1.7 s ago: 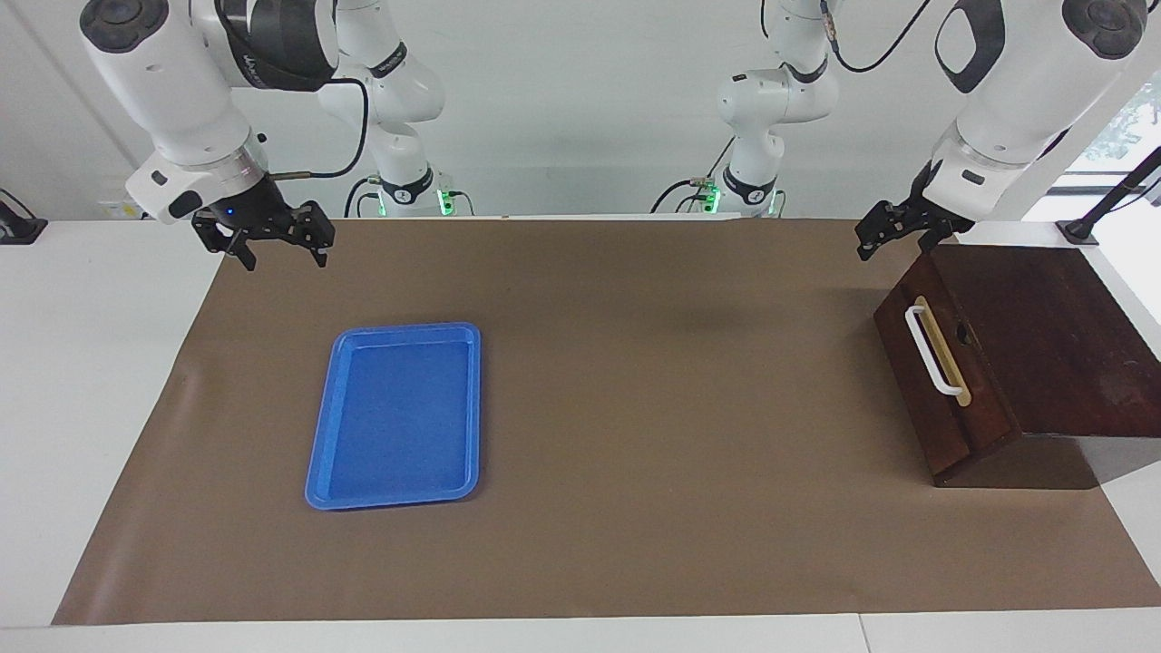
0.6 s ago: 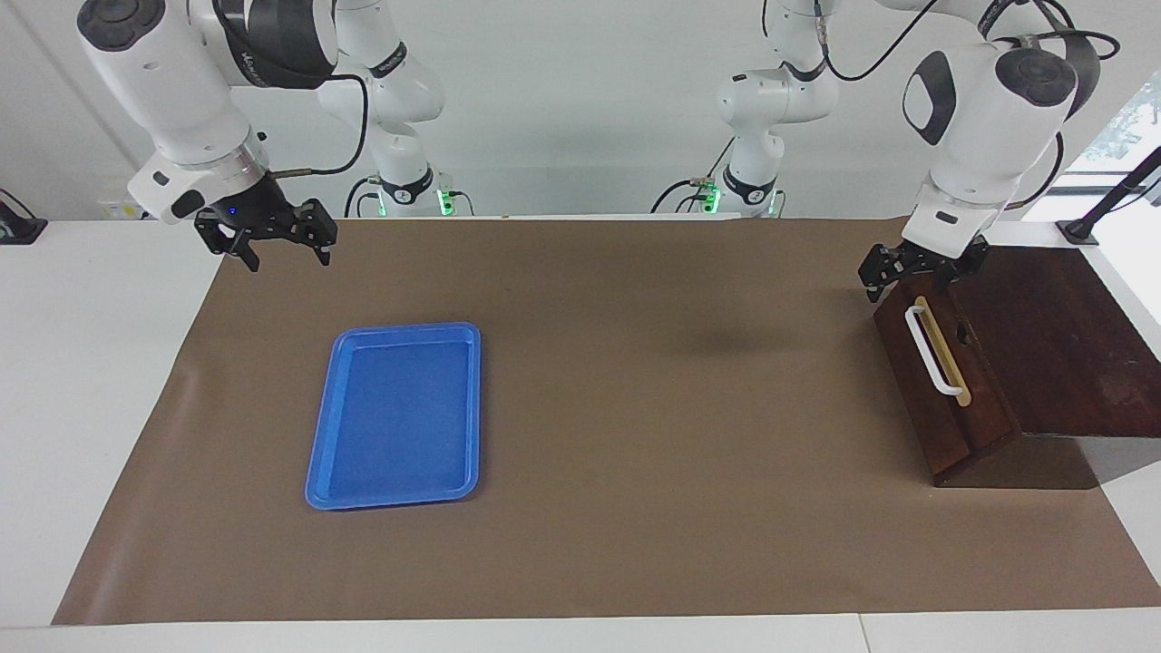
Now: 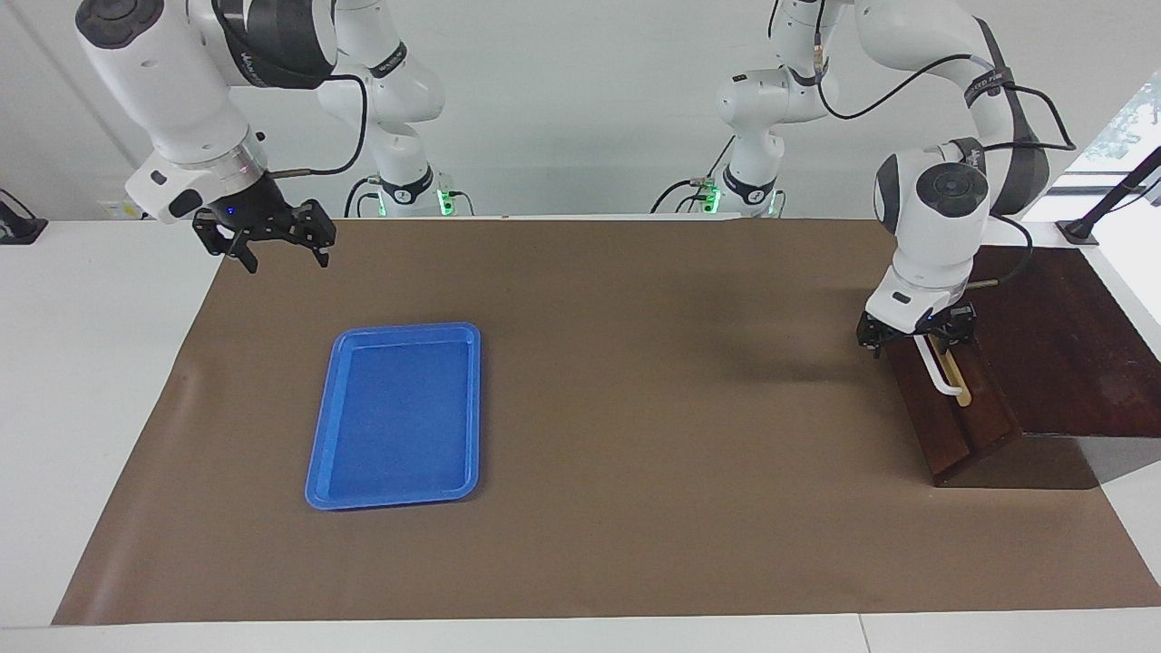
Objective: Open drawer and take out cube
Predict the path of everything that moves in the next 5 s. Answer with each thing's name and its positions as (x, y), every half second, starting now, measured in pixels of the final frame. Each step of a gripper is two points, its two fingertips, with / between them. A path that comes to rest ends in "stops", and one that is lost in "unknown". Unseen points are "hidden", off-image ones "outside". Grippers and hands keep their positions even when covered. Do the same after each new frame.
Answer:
yellow cube: hidden hidden (925, 339) (905, 337) (905, 337) (905, 337) (902, 337) (902, 337) (902, 337) (903, 331) (854, 323)
wooden drawer with white handle: (1012, 355) (985, 355) (958, 355) (932, 355) stops
robot's left gripper: (880, 352)/(940, 347) (883, 377)/(943, 375) (833, 391)/(891, 384) (798, 390)/(853, 381) (804, 383)/(861, 372) (908, 352)/(960, 327) (914, 347)/(951, 314) (917, 352)/(949, 319) (914, 359)/(939, 330) (916, 358)/(931, 338) (890, 336)/(900, 311)
robot's right gripper: (256, 267)/(322, 262) (255, 267)/(321, 262) (256, 265)/(321, 260) (257, 264)/(322, 259) (257, 263)/(322, 259) (256, 263)/(321, 258) (256, 263)/(321, 258) (257, 263)/(322, 257) (257, 263)/(322, 257) (306, 261)/(362, 264) (442, 264)/(483, 286)

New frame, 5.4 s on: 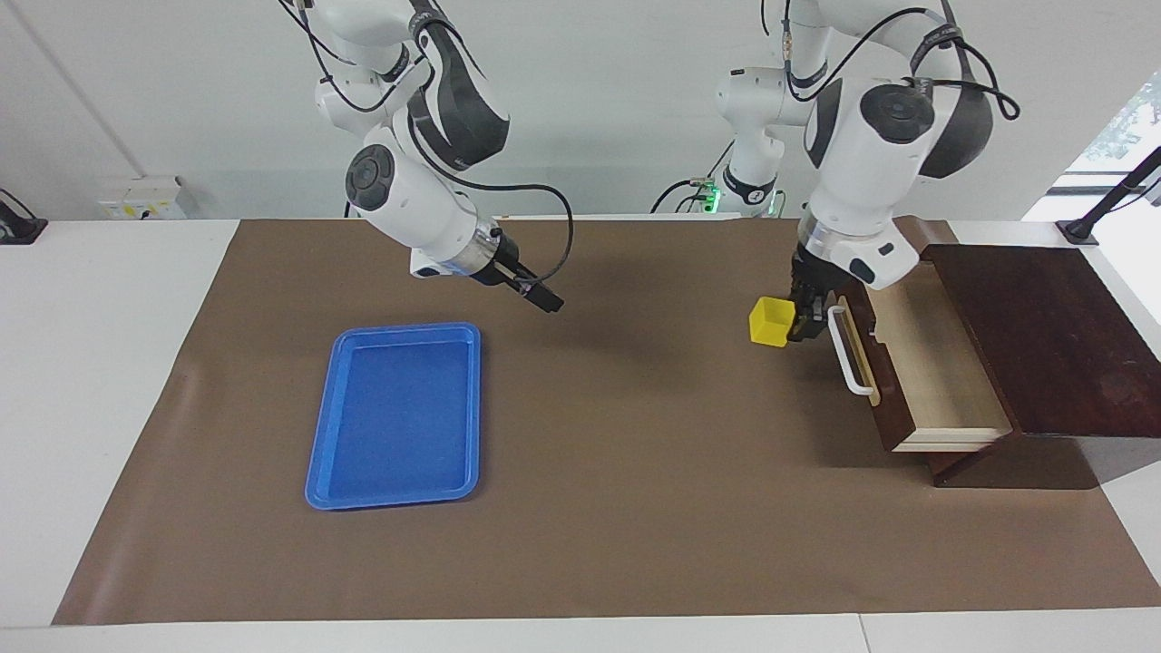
yellow cube: (773, 321) (706, 315) (676, 306) (664, 303) (662, 303) (662, 302) (662, 301) (665, 303) (639, 318) (566, 352) (482, 364)
wooden drawer with white handle: (932, 355) (932, 355) (932, 355) (932, 355) (932, 355) (932, 355) (932, 355) (932, 355) (932, 355) (933, 355) (957, 354)
robot's left gripper: (793, 337)/(791, 310) (726, 324)/(717, 300) (701, 316)/(690, 292) (687, 313)/(677, 290) (686, 313)/(676, 290) (686, 313)/(677, 290) (684, 313)/(675, 290) (691, 317)/(679, 288) (793, 344)/(771, 302) (856, 360)/(840, 316) (904, 365)/(885, 321)
robot's right gripper: (525, 277)/(557, 305) (564, 285)/(587, 319) (602, 308)/(620, 348) (629, 297)/(650, 335) (638, 290)/(660, 328) (640, 288)/(662, 326) (650, 299)/(663, 323) (651, 300)/(663, 323) (646, 305)/(657, 329) (556, 347)/(559, 376) (460, 360)/(460, 391)

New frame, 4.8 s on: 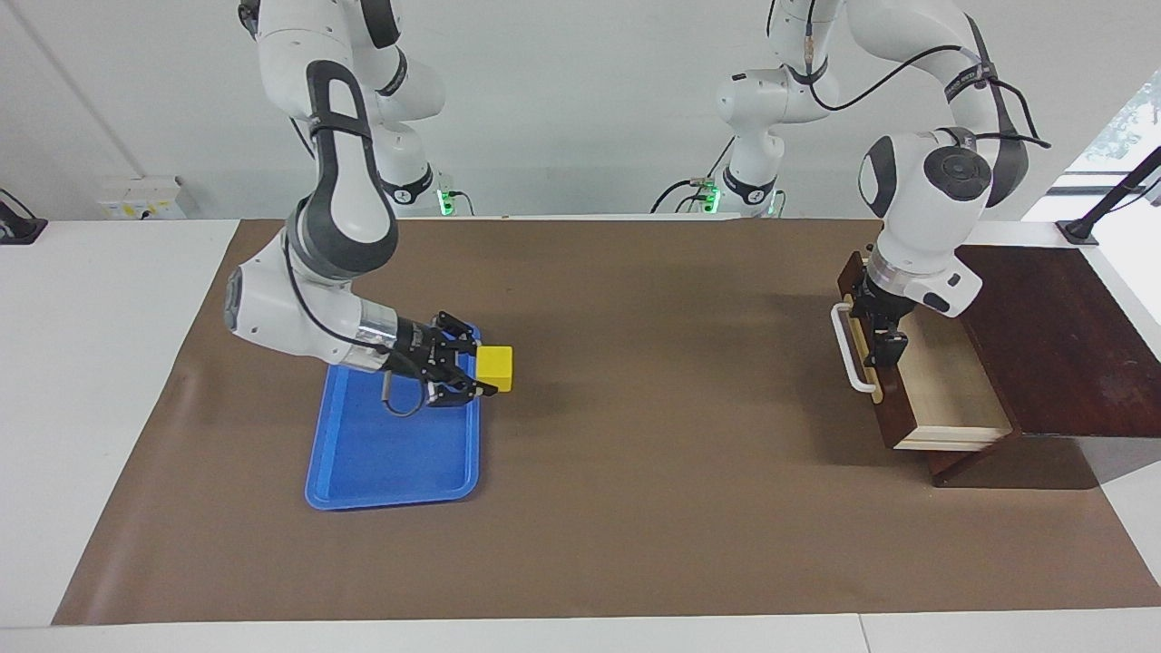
yellow cube: (493, 368) (461, 357) (444, 353) stops
wooden drawer with white handle: (936, 354) (993, 355) (1012, 355) stops
robot's left gripper: (875, 363)/(860, 319) (954, 364)/(927, 321) (961, 364)/(935, 322) (918, 345)/(909, 301) (878, 294)/(921, 264) (860, 271)/(915, 259) (845, 264)/(900, 254) (854, 260)/(909, 253) (864, 250)/(921, 242) (861, 250)/(918, 243) (860, 261)/(917, 254)
robot's right gripper: (492, 359)/(493, 390) (449, 352)/(450, 381) (443, 337)/(448, 363) (440, 348)/(441, 374) (448, 343)/(450, 369) (443, 333)/(446, 376) (432, 333)/(435, 379) (372, 299)/(397, 336) (303, 286)/(357, 293) (246, 263)/(315, 256) (242, 262)/(309, 256)

